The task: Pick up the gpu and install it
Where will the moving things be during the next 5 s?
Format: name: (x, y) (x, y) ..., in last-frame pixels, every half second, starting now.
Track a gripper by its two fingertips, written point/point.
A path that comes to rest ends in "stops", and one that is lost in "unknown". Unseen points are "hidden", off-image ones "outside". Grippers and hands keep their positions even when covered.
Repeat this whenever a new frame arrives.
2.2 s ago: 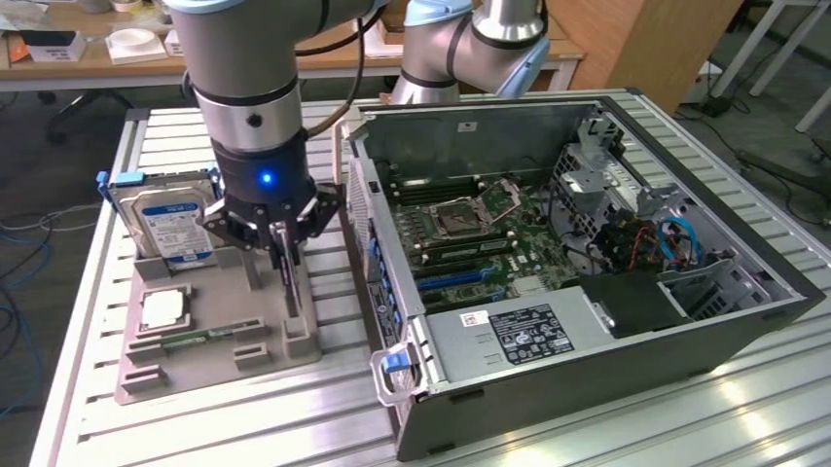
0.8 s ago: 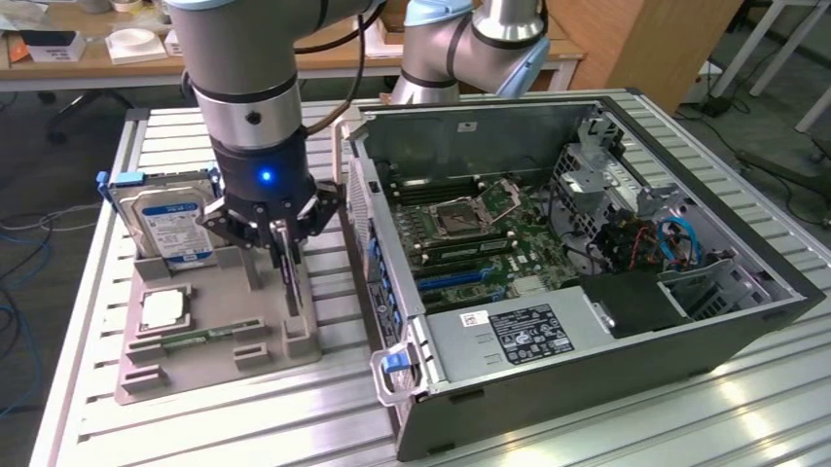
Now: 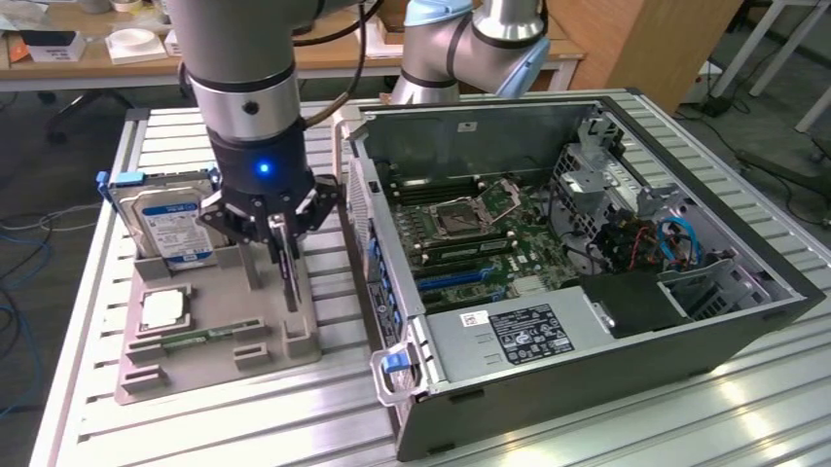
graphics card: (286, 262) (284, 257) (283, 253) (282, 248) (280, 244) (278, 241) (276, 238) (274, 235) (272, 232) (270, 230) (268, 227)
gripper: (293, 256)/(278, 259) (292, 253)/(276, 256) (290, 247)/(275, 250) (290, 243)/(274, 246) (288, 239)/(272, 242) (287, 236)/(271, 239) (285, 234)/(268, 237) (283, 233)/(266, 236) (281, 230)/(264, 233) (279, 226)/(262, 229) (278, 223)/(261, 227)

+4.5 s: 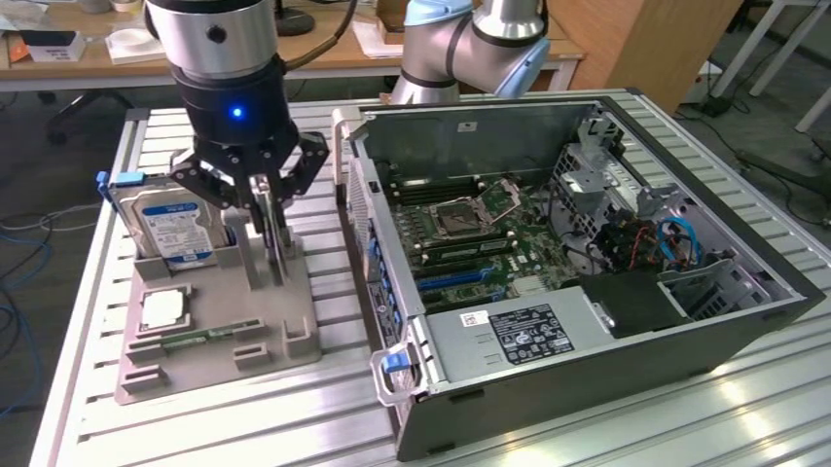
graphics card: (270, 230) (268, 227) (267, 225) (265, 223) (264, 222) (262, 219) (260, 215) (258, 210) stops
gripper: (279, 226)/(262, 229) (278, 223)/(261, 227) (277, 222)/(260, 225) (276, 220)/(258, 224) (274, 220)/(256, 223) (272, 219)/(254, 222) (270, 213)/(253, 217) stops

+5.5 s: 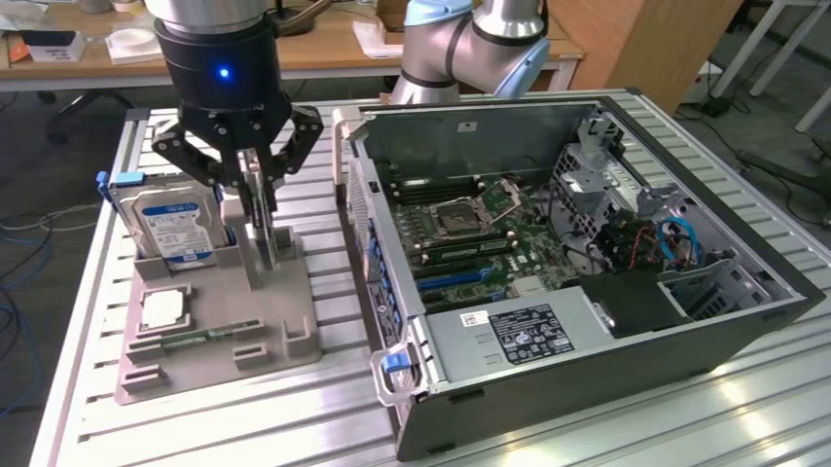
graphics card: (261, 208) (261, 208) (259, 205) (258, 204) (258, 202) (257, 200) (256, 197) (256, 194) (255, 192) (254, 188) (253, 183)
gripper: (270, 209)/(252, 212) (270, 210)/(252, 213) (269, 208)/(251, 211) (269, 207)/(250, 210) (269, 205)/(250, 208) (268, 204)/(250, 207) (268, 201)/(249, 204) (267, 197)/(248, 200) (267, 196)/(248, 199) (266, 192)/(247, 195) (265, 188)/(246, 191)

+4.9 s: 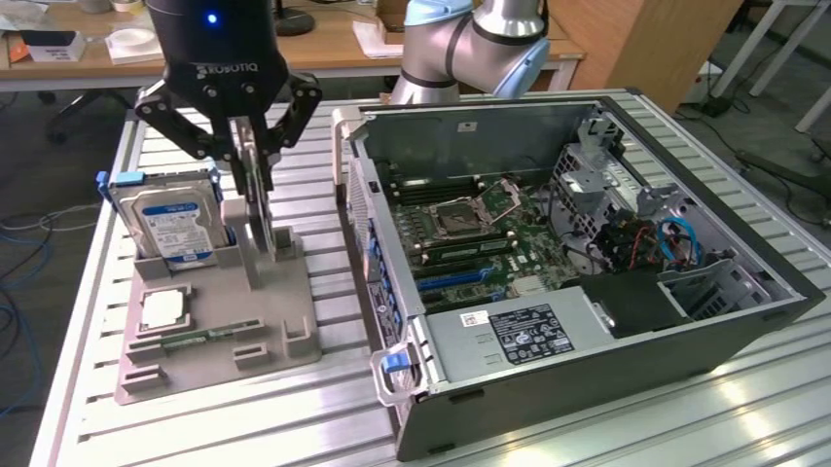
graphics card: (253, 184) (251, 178) (250, 172) (249, 169) (248, 165) (247, 162) (247, 160) (247, 160) (247, 159) (249, 158) (254, 158)
gripper: (265, 189)/(246, 192) (265, 185)/(245, 188) (263, 178)/(243, 181) (262, 172)/(242, 175) (262, 169)/(241, 172) (261, 168)/(241, 171) (261, 167)/(240, 170) (261, 167)/(240, 170) (261, 167)/(240, 170) (262, 166)/(241, 169) (268, 166)/(247, 169)

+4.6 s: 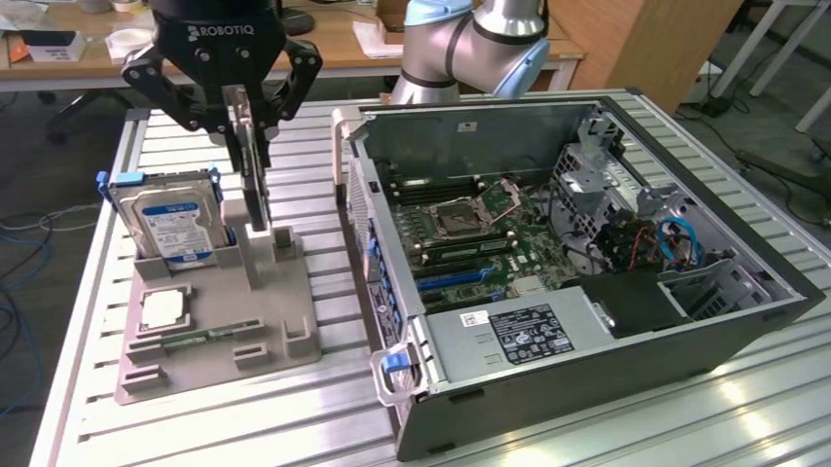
graphics card: (249, 158) (256, 157) (263, 157) (270, 156) (277, 156) (284, 155) (291, 154) (297, 154) (304, 154) (310, 153) (317, 152)
gripper: (263, 166)/(243, 169) (269, 166)/(249, 169) (275, 165)/(255, 168) (283, 165)/(263, 167) (289, 164)/(269, 167) (294, 164)/(274, 166) (300, 163)/(280, 166) (305, 162)/(286, 165) (311, 162)/(292, 165) (316, 161)/(297, 164) (323, 161)/(304, 164)

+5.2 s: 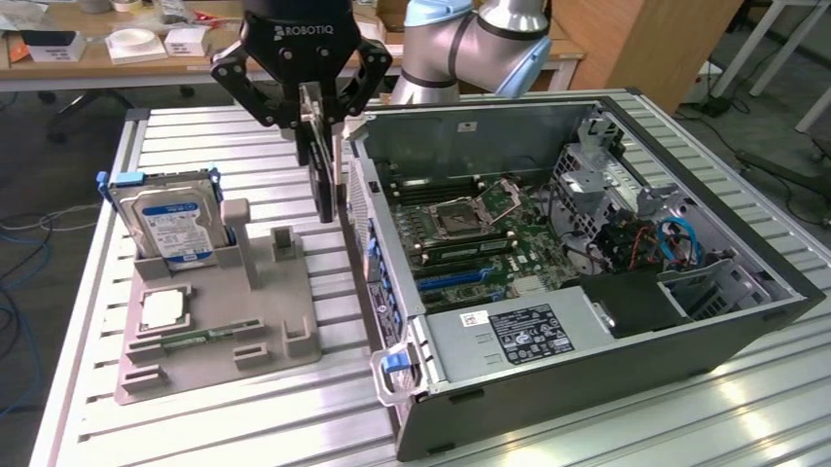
graphics card: (319, 152) (320, 152) (321, 151) (330, 149) (341, 148) (347, 147) (352, 147) (358, 147) (363, 146) (367, 146) (370, 145)
gripper: (325, 161)/(305, 163) (325, 160)/(306, 163) (325, 159)/(306, 162) (325, 158)/(306, 160) (344, 156)/(325, 159) (350, 156)/(331, 158) (355, 155)/(337, 158) (360, 155)/(341, 157) (364, 154)/(345, 157) (368, 154)/(350, 156) (371, 154)/(353, 156)

